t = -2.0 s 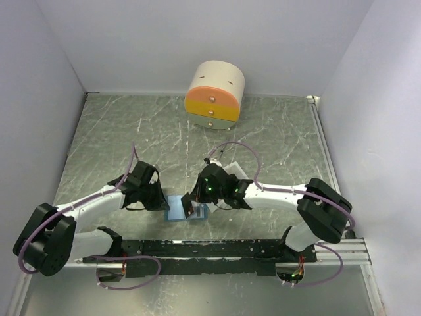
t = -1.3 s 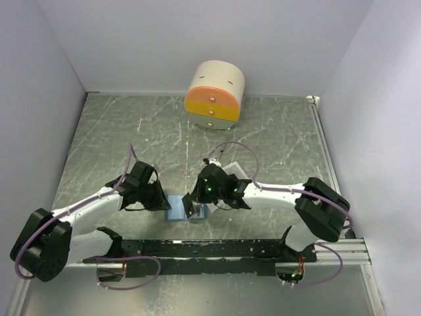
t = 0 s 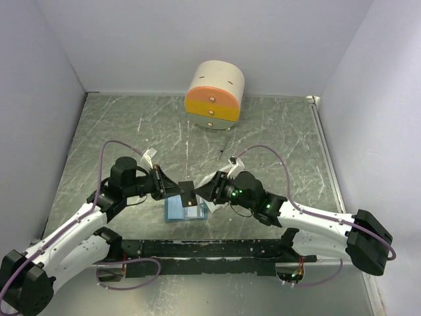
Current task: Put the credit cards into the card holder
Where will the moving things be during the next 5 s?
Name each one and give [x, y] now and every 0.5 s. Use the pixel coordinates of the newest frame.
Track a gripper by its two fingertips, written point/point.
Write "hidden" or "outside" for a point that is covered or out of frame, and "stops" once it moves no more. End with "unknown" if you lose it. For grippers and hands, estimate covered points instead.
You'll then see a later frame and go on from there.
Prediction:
black credit card: [187, 194] [180, 202] [182, 205] stops
white card tray: [225, 188] [225, 188] [225, 188] [229, 186] [231, 184] [233, 182] [236, 179] stops
robot's left gripper: [184, 190]/[184, 190] [178, 198]/[178, 198] [180, 201]/[180, 201] stops
robot's right gripper: [196, 190]/[203, 191] [198, 196]/[208, 195] [194, 197]/[204, 196] [197, 195]/[207, 193] [200, 193]/[208, 192] [197, 193]/[205, 192] [207, 200]/[214, 199] [203, 203]/[210, 202] stops

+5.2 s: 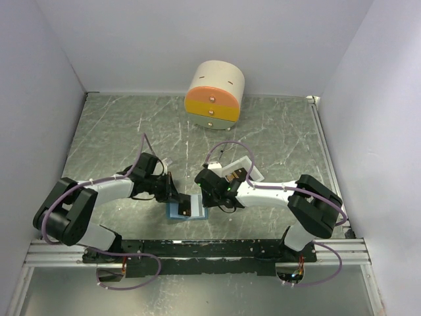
black credit card: [184, 205] [187, 206] [190, 206] [189, 207] [189, 207] [192, 207] stops
robot's left gripper: [182, 201]/[182, 201] [184, 203]/[184, 203] [186, 204]/[188, 203] [178, 200]/[185, 197] [179, 204]/[185, 200] [187, 205]/[187, 205] [188, 205]/[189, 204] [185, 197]/[191, 194] [170, 195]/[180, 192] [167, 196]/[178, 193] [170, 198]/[180, 195]

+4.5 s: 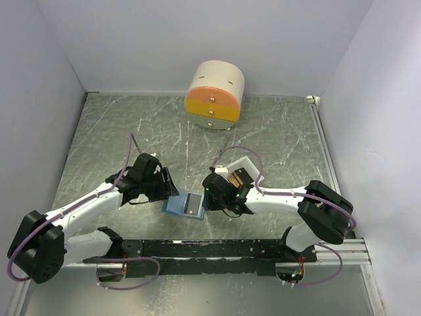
black credit card: [192, 205] [192, 205] [193, 205] [193, 203] [194, 203] [194, 204] [194, 204] [194, 204] [197, 204] [202, 204] [203, 203]
blue card holder: [184, 205] [184, 205] [185, 205] [185, 203] [186, 204] [187, 204] [187, 204] [187, 204] [190, 204] [194, 205] [195, 205]
robot's left gripper: [167, 197]/[178, 193] [170, 198]/[181, 195] [175, 197]/[184, 194] [176, 196]/[184, 192] [176, 196]/[186, 192] [172, 196]/[183, 192] [172, 196]/[182, 192] [172, 196]/[182, 193] [177, 199]/[186, 195] [185, 197]/[193, 193] [191, 198]/[200, 195]
robot's right gripper: [203, 204]/[208, 204] [203, 205]/[207, 204] [203, 204]/[208, 204] [204, 199]/[209, 199] [204, 195]/[210, 194] [204, 195]/[210, 195] [204, 195]/[210, 195] [203, 195]/[209, 195] [204, 194]/[210, 194] [209, 189]/[215, 188] [216, 186]/[222, 185]

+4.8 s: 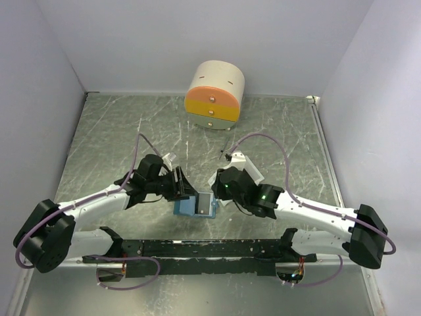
robot's left gripper: [189, 197]/[197, 194] [196, 201]/[203, 198] [201, 203]/[208, 201] [190, 200]/[198, 198] [183, 201]/[192, 200] [183, 201]/[192, 200] [183, 202]/[192, 201] [183, 203]/[192, 201] [183, 203]/[192, 201] [183, 202]/[192, 201] [185, 201]/[194, 199]
robot's right gripper: [213, 187]/[219, 186] [220, 185]/[226, 184] [226, 178]/[233, 178] [225, 180]/[234, 178] [233, 174]/[243, 172] [232, 176]/[239, 174] [231, 172]/[236, 171] [235, 175]/[240, 174] [237, 173]/[238, 173] [240, 168]/[241, 168] [242, 171]/[243, 171]

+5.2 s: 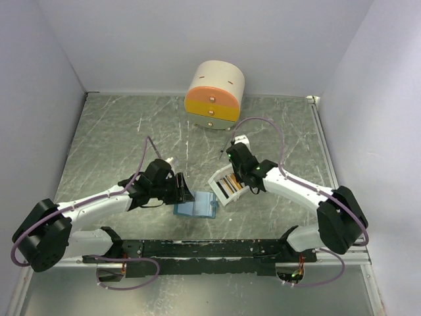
robot's right gripper: [241, 173]/[242, 173] [243, 171]/[245, 170] [229, 177]/[243, 172] [228, 176]/[233, 174] [233, 175]/[233, 175] [223, 181]/[238, 175] [221, 187]/[240, 175] [232, 179]/[249, 171] [238, 174]/[248, 169] [238, 172]/[247, 167] [240, 171]/[247, 168]

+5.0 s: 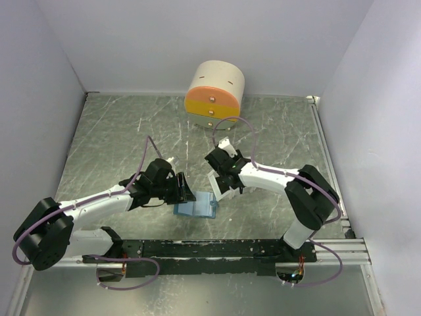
silver credit card: hidden hidden hidden [222, 174] [213, 177] [203, 180] [199, 184] [194, 189] [190, 196] [189, 203] [190, 204]
robot's left gripper: [187, 201]/[195, 199] [187, 202]/[196, 200] [188, 201]/[196, 199] [189, 190]/[197, 188] [192, 187]/[199, 184] [199, 186]/[199, 186] [197, 189]/[197, 189] [189, 197]/[189, 197] [186, 197]/[186, 197] [186, 205]/[186, 205] [186, 206]/[186, 206]
robot's right gripper: [240, 171]/[247, 167] [241, 169]/[246, 166] [240, 170]/[241, 169] [230, 167]/[231, 167] [216, 170]/[217, 170] [205, 173]/[206, 173] [205, 177]/[212, 178] [211, 184]/[224, 185] [208, 196]/[221, 197] [208, 202]/[221, 203] [210, 204]/[220, 205]

